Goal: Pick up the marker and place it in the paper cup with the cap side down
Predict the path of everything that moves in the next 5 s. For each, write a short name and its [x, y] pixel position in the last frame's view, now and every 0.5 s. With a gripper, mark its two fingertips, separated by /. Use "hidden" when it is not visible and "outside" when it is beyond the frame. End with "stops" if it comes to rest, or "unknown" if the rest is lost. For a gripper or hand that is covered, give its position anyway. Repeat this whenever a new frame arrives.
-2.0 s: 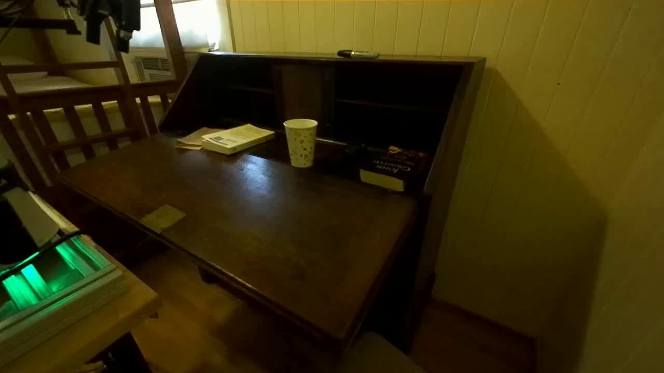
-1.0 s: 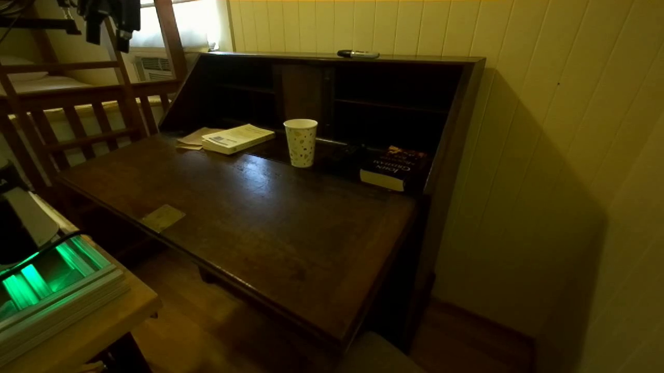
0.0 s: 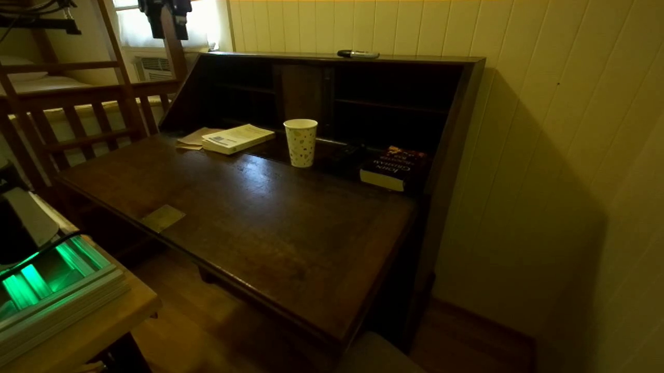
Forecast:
gripper: [185, 39]/[164, 38] [227, 29]/[206, 30] [239, 30]/[218, 31] [263, 28]/[249, 29] [313, 24]/[298, 26] [348, 26]/[331, 29] [366, 24]/[349, 26] [376, 30]/[361, 30] [376, 35]/[363, 34] [374, 37]/[363, 34] [373, 40]/[363, 36]

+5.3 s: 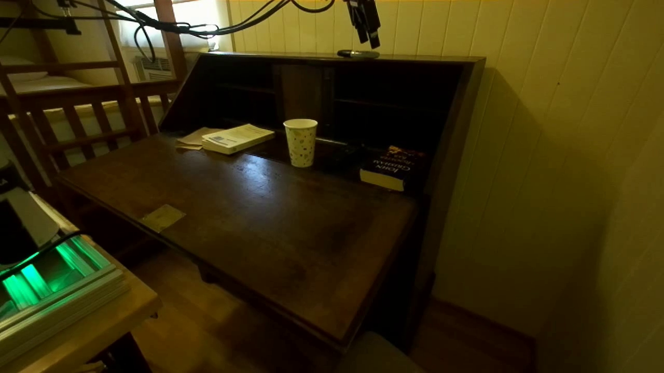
black-capped marker: [358, 54] [358, 54] [357, 54] [357, 54] [354, 54] [353, 54] [345, 49] [336, 47] [325, 51] [319, 55] [317, 57]
gripper: [375, 45]/[365, 41] [377, 50]/[368, 45] [376, 54]/[371, 51] [377, 56]/[370, 51] [375, 55]/[373, 54] [375, 55]/[374, 54] [369, 50]/[367, 49] [360, 45]/[359, 43] [349, 47]/[348, 46] [337, 52]/[336, 50] [339, 53]/[338, 52]

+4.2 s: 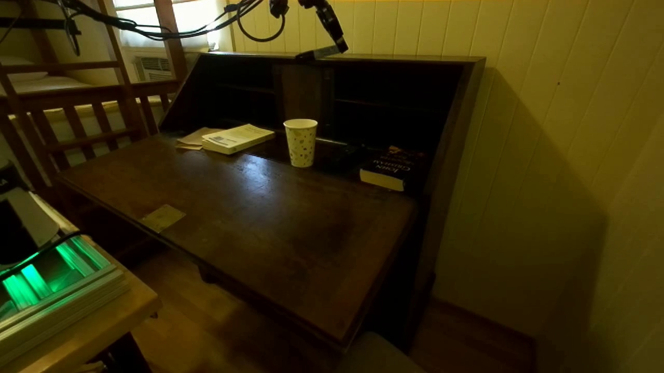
black-capped marker: [320, 53] [318, 56] [317, 59] [310, 67] [307, 76] [310, 82] [309, 85] [310, 90] [311, 95] stops
gripper: [344, 49]/[343, 47] [336, 52]/[335, 50] [341, 52]/[340, 51] [335, 58]/[334, 57] [331, 68]/[330, 67] [335, 72]/[334, 72] [332, 73]/[332, 73] [333, 80]/[332, 80] [332, 87]/[331, 86] [332, 86]/[332, 86] [333, 80]/[333, 80]

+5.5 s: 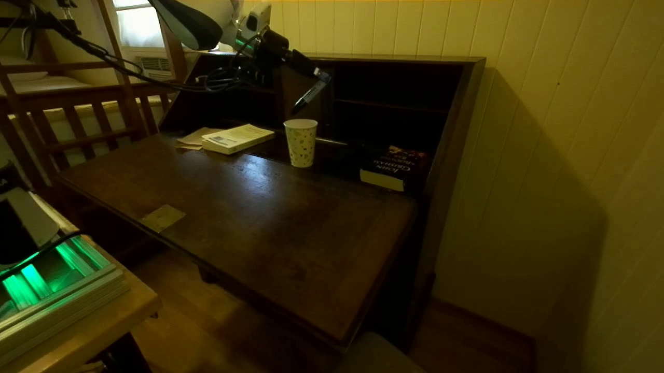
black-capped marker: [311, 94] [311, 99] [310, 103] [309, 106] [308, 110] [307, 115] [305, 121] [306, 124] [308, 124] [311, 125] [315, 124]
gripper: [328, 77]/[328, 78] [327, 81]/[327, 82] [323, 82]/[323, 83] [321, 86]/[321, 87] [320, 90]/[320, 91] [318, 94]/[319, 95] [317, 99]/[318, 100] [317, 103]/[318, 103] [318, 102]/[319, 103] [323, 103]/[324, 104] [326, 101]/[327, 102]

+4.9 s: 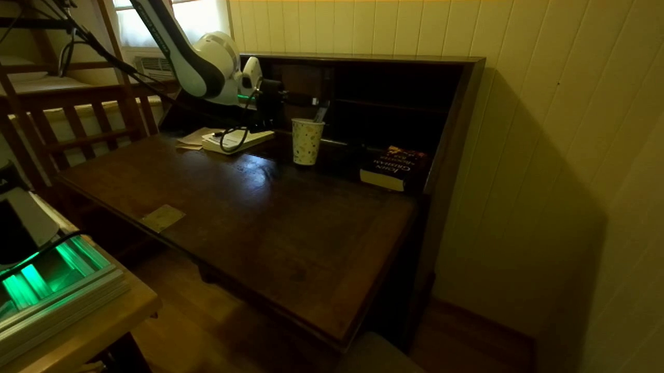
black-capped marker: [315, 124] [313, 124] [312, 125] [311, 133] [309, 139] stops
gripper: [326, 102]/[327, 102] [323, 101]/[323, 101] [322, 102]/[323, 102] [320, 103]/[321, 104] [315, 102]/[318, 103] [317, 94]/[320, 93] [322, 91]/[324, 88] [323, 93]/[321, 86] [321, 93]/[315, 83] [317, 95]/[308, 84] [318, 107]/[307, 97]

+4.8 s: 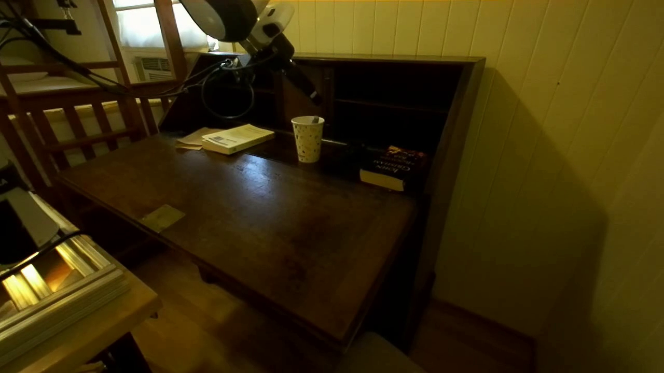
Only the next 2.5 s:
gripper: [318, 102]/[307, 92] [314, 114]/[302, 105] [314, 116]/[302, 107] [310, 117]/[296, 107] [303, 125]/[287, 114] [310, 111]/[291, 101]

